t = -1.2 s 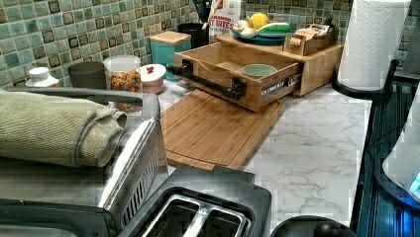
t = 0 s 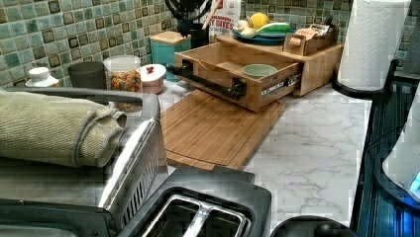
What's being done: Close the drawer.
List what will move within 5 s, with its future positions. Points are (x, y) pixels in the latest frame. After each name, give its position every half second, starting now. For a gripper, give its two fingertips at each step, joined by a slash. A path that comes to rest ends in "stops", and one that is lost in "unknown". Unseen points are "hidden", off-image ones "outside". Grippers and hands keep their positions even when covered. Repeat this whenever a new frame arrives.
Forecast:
wooden drawer with black handle: (237, 74) (237, 74) (237, 74) (237, 74) (238, 74) (238, 74) (240, 73) (248, 70) (258, 66) (264, 64) (269, 62)
small green bowl: (259, 73) (259, 73) (259, 73) (259, 73) (260, 73) (261, 72) (262, 72) (269, 69) (276, 66) hidden hidden
black robot gripper: (184, 31)/(190, 29) (184, 57)/(188, 55) (183, 82)/(186, 81) (193, 95)/(197, 94) (196, 95)/(199, 94) (195, 86)/(198, 85) (197, 73)/(200, 72) (211, 62)/(215, 62) (227, 58)/(231, 58) (237, 57)/(241, 57) (244, 56)/(248, 56)

